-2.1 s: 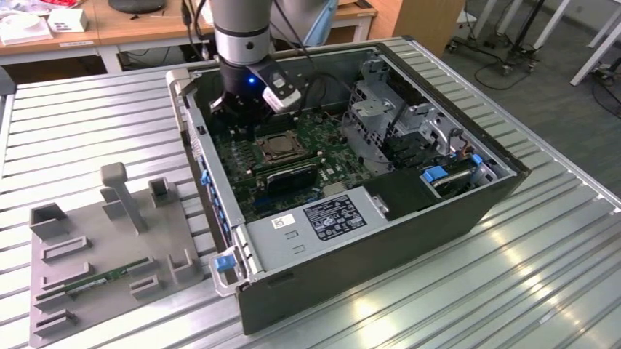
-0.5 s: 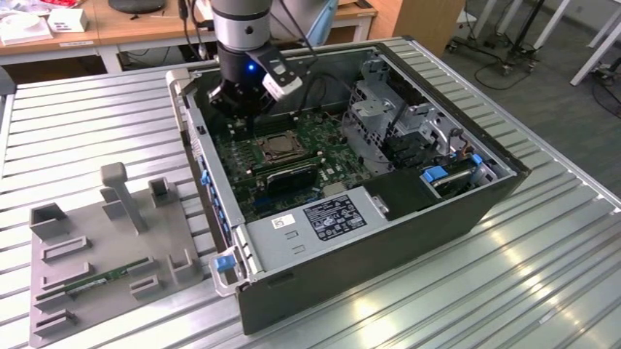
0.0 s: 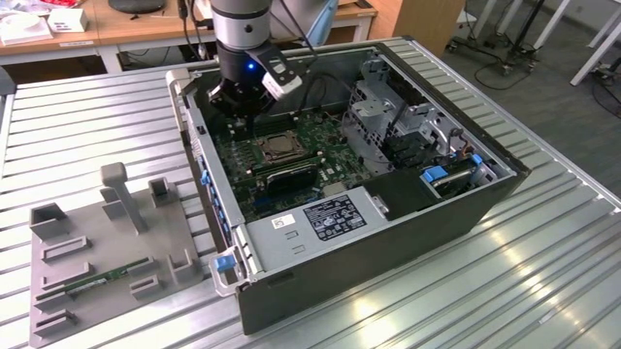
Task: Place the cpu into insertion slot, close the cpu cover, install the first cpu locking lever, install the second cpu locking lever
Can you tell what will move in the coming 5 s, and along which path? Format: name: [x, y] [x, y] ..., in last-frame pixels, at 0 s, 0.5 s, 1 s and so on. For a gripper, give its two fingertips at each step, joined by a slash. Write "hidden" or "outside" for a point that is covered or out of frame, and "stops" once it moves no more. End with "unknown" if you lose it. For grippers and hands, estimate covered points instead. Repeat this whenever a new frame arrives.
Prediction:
gripper: [251, 132]/[250, 132] [248, 132]/[248, 132] [247, 132]/[247, 132] [247, 131]/[247, 131] [247, 130]/[247, 130] [245, 128]/[245, 128] [243, 127]/[243, 127] [242, 125]/[241, 125] [240, 123]/[240, 123] stops

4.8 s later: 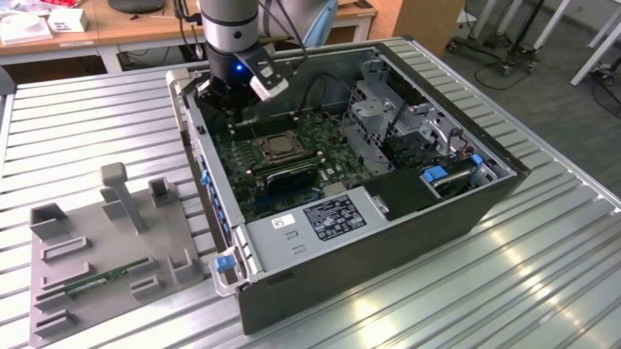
metal CPU locking lever: [250, 126] [250, 126] [251, 126] [251, 125] [256, 124] [263, 122] [268, 124] stops
gripper: [239, 121]/[239, 121] [239, 121]/[239, 121] [241, 121]/[241, 121] [245, 120]/[244, 120] [249, 119]/[249, 119] [255, 118]/[255, 118] stops

